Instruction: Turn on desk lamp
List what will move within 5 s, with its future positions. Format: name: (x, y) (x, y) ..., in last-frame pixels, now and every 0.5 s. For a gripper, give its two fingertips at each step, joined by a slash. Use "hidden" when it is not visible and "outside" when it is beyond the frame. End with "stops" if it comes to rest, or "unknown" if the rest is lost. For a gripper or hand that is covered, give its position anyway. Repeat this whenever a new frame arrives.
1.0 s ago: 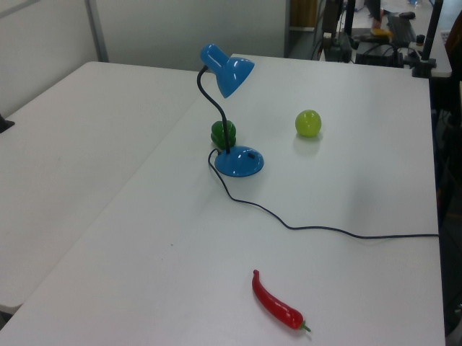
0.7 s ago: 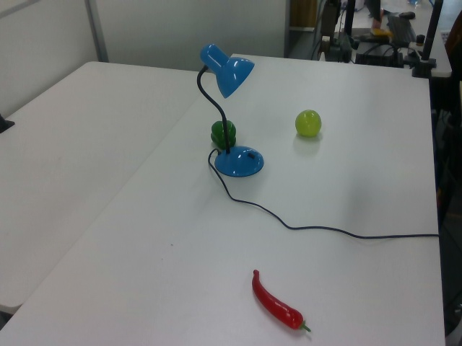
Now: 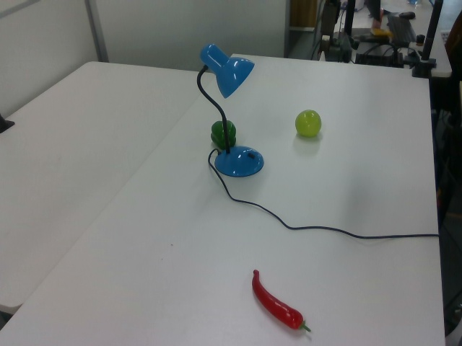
gripper: (328, 40)/(324, 50) (328, 41)/(324, 50) (327, 49)/(325, 56) (325, 60)/(325, 61) (322, 65)/(322, 65) (309, 86)/(309, 87) (292, 110)/(292, 110) (272, 131)/(272, 131) (257, 143)/(257, 143) (251, 151)/(251, 152) (252, 154)/(251, 154)

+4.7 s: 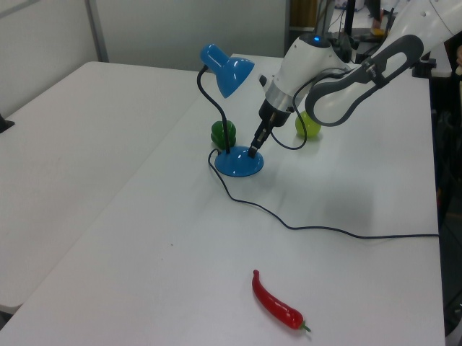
gripper: (251, 153)/(251, 153) (250, 154)/(250, 154) (249, 154)/(248, 154) (248, 153)/(248, 154) (248, 154)/(248, 154) (248, 154)/(248, 154) (255, 148)/(255, 148) (279, 140)/(279, 141) (304, 108)/(299, 121) (322, 66)/(312, 81) (329, 48)/(318, 58)

